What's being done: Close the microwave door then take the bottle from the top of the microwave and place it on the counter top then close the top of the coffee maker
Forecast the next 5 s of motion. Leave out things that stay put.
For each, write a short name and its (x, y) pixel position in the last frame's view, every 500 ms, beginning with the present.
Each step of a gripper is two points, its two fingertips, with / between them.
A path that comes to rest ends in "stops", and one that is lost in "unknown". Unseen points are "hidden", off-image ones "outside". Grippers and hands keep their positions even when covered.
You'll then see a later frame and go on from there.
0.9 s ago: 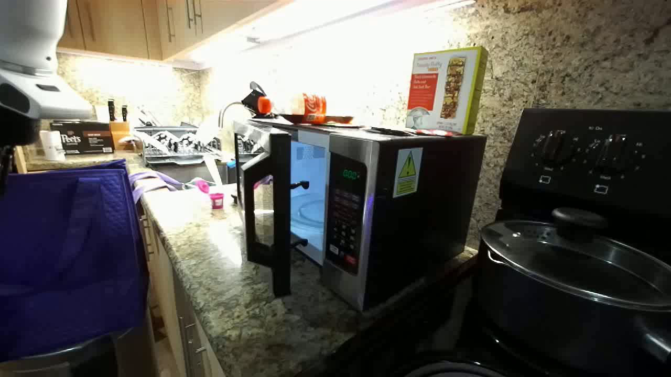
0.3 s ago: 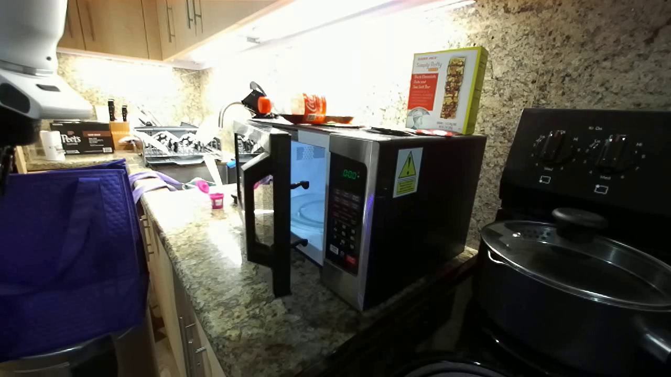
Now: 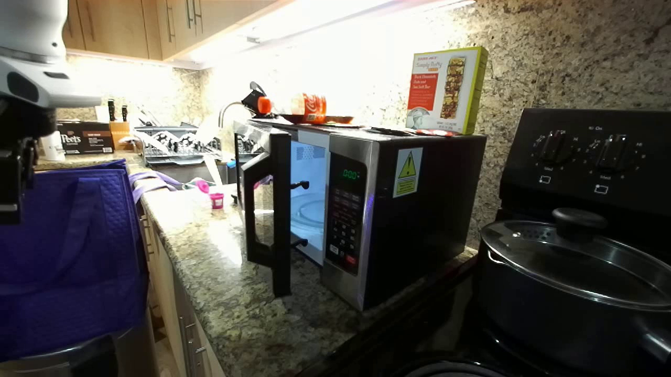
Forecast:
gripper: (6, 226)/(22, 193) (52, 202)/(78, 174) (98, 173)/(123, 165) (166, 158)/(175, 156) (208, 159)/(210, 156) (232, 140)/(227, 146) (243, 137)/(231, 139) (249, 148)/(235, 141) (239, 139)/(222, 131) (235, 142)/(216, 133) (261, 163)/(240, 153)

